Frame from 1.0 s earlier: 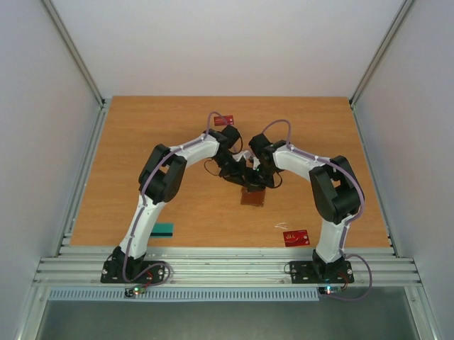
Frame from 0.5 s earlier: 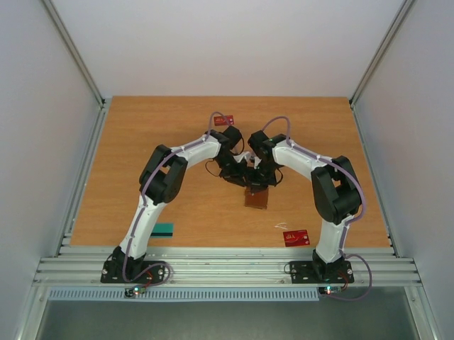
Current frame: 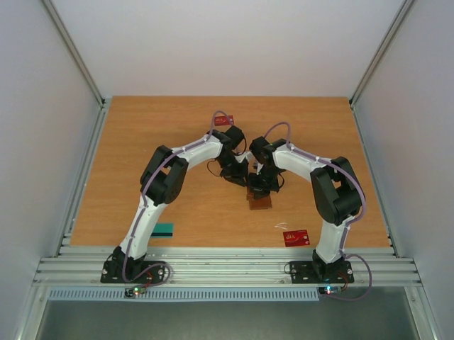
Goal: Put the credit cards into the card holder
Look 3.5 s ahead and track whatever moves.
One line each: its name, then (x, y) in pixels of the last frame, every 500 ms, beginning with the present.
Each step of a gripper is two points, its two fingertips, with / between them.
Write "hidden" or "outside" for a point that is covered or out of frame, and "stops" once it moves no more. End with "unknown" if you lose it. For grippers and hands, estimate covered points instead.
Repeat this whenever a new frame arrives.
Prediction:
robot's left gripper: (247, 185)/(249, 185) (246, 185)/(249, 185) (245, 184)/(248, 185) (245, 184)/(248, 185) (245, 185)/(248, 185) (245, 185)/(248, 185) (245, 185)/(248, 186) (238, 170)/(245, 171)

